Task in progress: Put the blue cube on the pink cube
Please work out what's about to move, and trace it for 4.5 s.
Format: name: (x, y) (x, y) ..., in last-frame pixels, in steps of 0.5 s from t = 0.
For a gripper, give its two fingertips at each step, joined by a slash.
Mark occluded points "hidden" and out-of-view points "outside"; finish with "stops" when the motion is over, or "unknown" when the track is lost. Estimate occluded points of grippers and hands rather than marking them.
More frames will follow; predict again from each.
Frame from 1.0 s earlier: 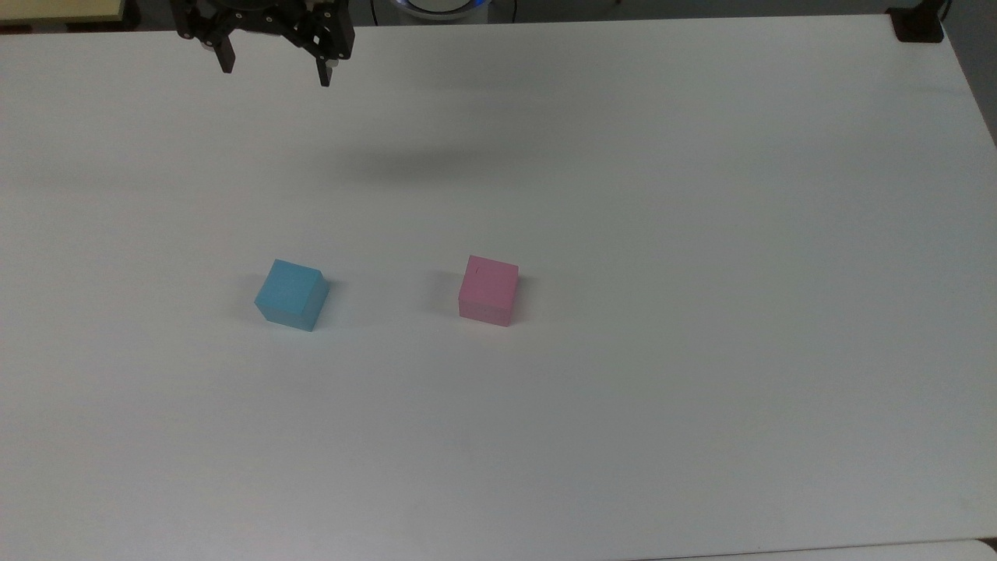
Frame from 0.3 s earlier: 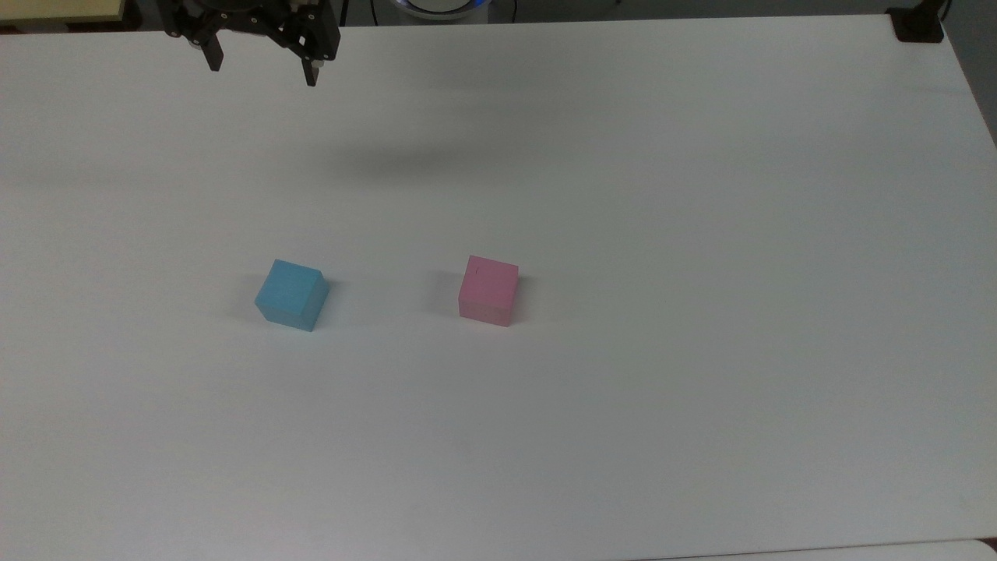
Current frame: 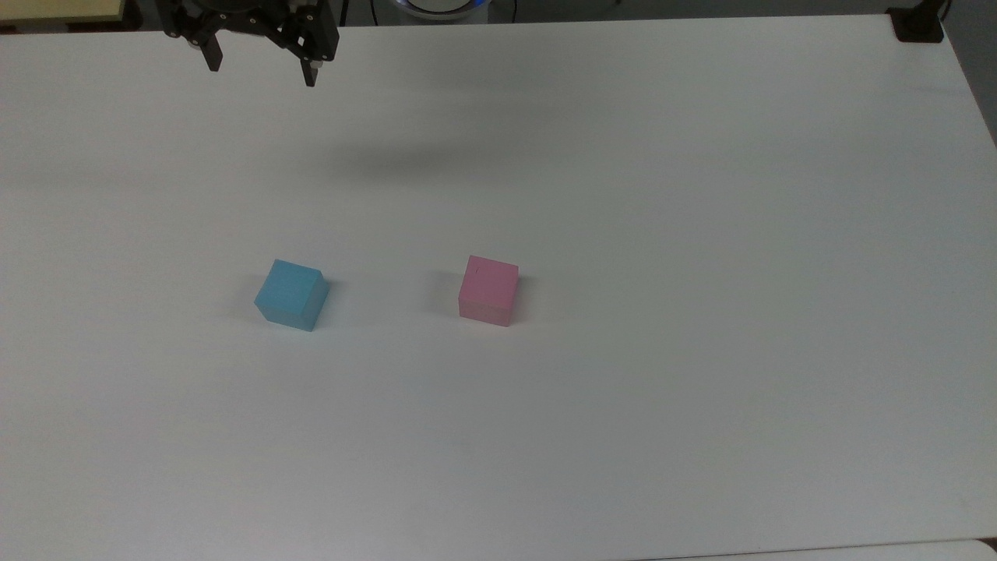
blue cube: (293, 295) (293, 295) (293, 295) (293, 295) (293, 295) (332, 291) (404, 282) (468, 278) (489, 272) (488, 270)
gripper: (222, 65)/(309, 79) (261, 151)/(344, 161) (277, 247)/(350, 264) (255, 261)/(323, 280) (262, 283)/(324, 305) (284, 292)/(324, 306) (429, 276)/(474, 282) (484, 272)/(528, 277) (465, 272)/(508, 278) (444, 259)/(517, 269)

